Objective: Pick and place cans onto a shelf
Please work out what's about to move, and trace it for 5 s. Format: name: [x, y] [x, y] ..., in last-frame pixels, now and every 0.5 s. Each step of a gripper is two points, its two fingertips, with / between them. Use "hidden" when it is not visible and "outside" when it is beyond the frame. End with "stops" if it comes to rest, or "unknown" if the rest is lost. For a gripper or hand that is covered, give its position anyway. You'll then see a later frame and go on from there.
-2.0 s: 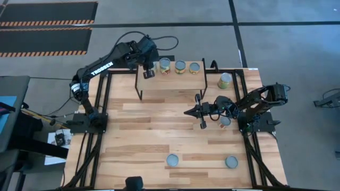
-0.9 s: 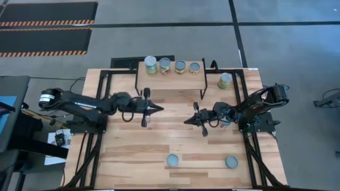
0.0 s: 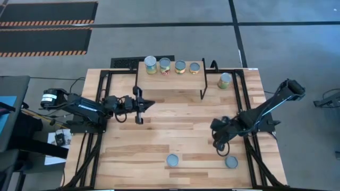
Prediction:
small red and white can: hidden hidden hidden [220, 122] [206, 122] hidden [181, 81] [181, 78] stops
robot's right gripper: [212, 139]/[213, 137] [222, 127]/[227, 123] [220, 122]/[225, 119] [218, 125]/[220, 123] [198, 121]/[199, 120] [180, 90]/[180, 89] [181, 83]/[181, 82] [182, 81]/[182, 80] [182, 81]/[182, 80] stops

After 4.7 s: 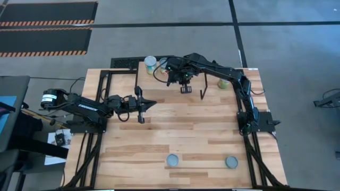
green-labelled can: [225, 81] [225, 81] [225, 81] [225, 81] [225, 81] [225, 81] [225, 81] [225, 82] [226, 88] [227, 94] [203, 125]
robot's right gripper: [182, 81]/[182, 79] [182, 80]/[182, 77] [188, 67]/[188, 67] [203, 72]/[203, 72] [226, 74]/[227, 74] [230, 80]/[231, 80] [229, 86]/[231, 83] [223, 84]/[226, 80] [226, 81]/[226, 81] [226, 92]/[226, 92] [205, 119]/[205, 118]

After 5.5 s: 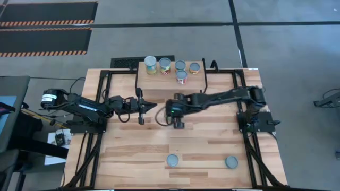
green-labelled can: [172, 114] [171, 114] [169, 114] [168, 114] [168, 114] [168, 114] [168, 114] [165, 107] [157, 92] [152, 80] [151, 77]
robot's left gripper: [157, 104]/[157, 104] [157, 105]/[157, 105] [157, 105]/[157, 105] [160, 107]/[160, 107] [164, 114]/[164, 114] [169, 114]/[169, 118] [169, 114]/[169, 118] [169, 115]/[169, 116] [160, 94]/[160, 94] [154, 79]/[154, 79] [154, 75]/[154, 76]
robot's right gripper: [172, 113]/[172, 113] [168, 114]/[168, 113] [173, 115]/[173, 111] [183, 117]/[183, 117] [192, 115]/[192, 115] [196, 114]/[196, 113] stops

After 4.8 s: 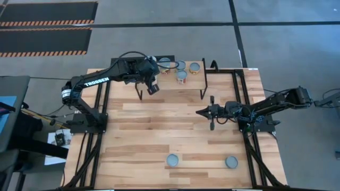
red-labelled can: [172, 160] [172, 160] [172, 160] [172, 160] [172, 160] [172, 160] [172, 159] [173, 151] [175, 140] [169, 127] [161, 119]
robot's left gripper: [154, 76]/[154, 76] [154, 73]/[155, 75] [158, 79]/[158, 80] [169, 131]/[169, 131] [166, 156]/[165, 158] [169, 160]/[168, 163] [172, 161]/[171, 163] [171, 154]/[171, 154] [177, 146]/[177, 146] [170, 128]/[170, 128] [161, 120]/[161, 120]

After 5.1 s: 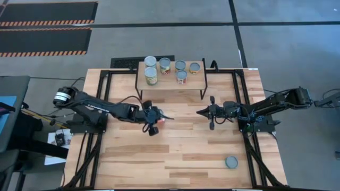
red-labelled can: [159, 117] [160, 112] [162, 112] [164, 112] [165, 112] [168, 104] [168, 86] [166, 78] stops
robot's left gripper: [161, 118]/[161, 118] [161, 111]/[162, 111] [165, 113]/[165, 113] [167, 113]/[167, 115] [165, 113]/[166, 115] [172, 109]/[172, 109] [169, 82]/[169, 82] [169, 78]/[169, 78] [168, 76]/[168, 77] stops

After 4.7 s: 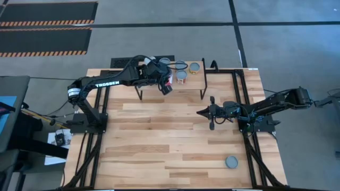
robot's left gripper: [168, 75]/[169, 76] [166, 74]/[167, 76] [171, 73]/[172, 75] [174, 72]/[175, 74] [178, 85]/[179, 86] [178, 117]/[178, 117] [167, 117]/[167, 117] [164, 114]/[164, 114] [164, 115]/[164, 115] [164, 115]/[164, 115] [164, 111]/[164, 111]
robot's right gripper: [196, 113]/[196, 112] [196, 113]/[196, 112] [196, 113]/[196, 112] [196, 113]/[196, 113] [197, 113]/[197, 113] [197, 114]/[197, 114] [199, 134]/[199, 133] [221, 152]/[222, 151] [228, 167]/[232, 163] [226, 165]/[228, 163] [206, 145]/[207, 144]

